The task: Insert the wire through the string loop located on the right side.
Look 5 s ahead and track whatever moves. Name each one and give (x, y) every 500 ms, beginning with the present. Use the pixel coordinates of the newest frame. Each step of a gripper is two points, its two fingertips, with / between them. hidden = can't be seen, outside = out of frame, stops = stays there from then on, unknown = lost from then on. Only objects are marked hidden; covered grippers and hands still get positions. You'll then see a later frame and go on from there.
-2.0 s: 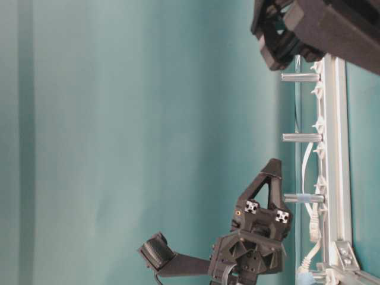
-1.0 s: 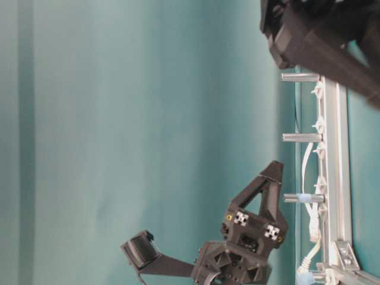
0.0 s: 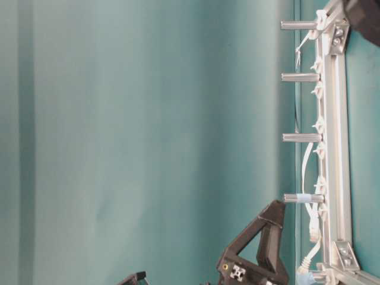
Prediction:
left gripper: (280, 201)/(281, 202) (280, 204)/(282, 204) (281, 206)/(283, 207) (281, 206)/(284, 207) (281, 206)/(284, 207) (281, 206)/(284, 207) (281, 206)/(284, 207) (282, 207)/(285, 208) (283, 211)/(288, 211) stops

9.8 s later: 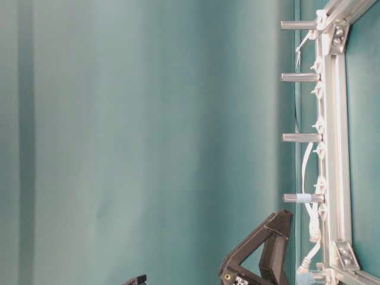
left gripper: (283, 211)/(288, 211) (284, 211)/(289, 211) (284, 211)/(289, 211) (289, 211)/(299, 213) (318, 221)/(334, 234) (343, 232)/(362, 252) outside outside outside outside outside

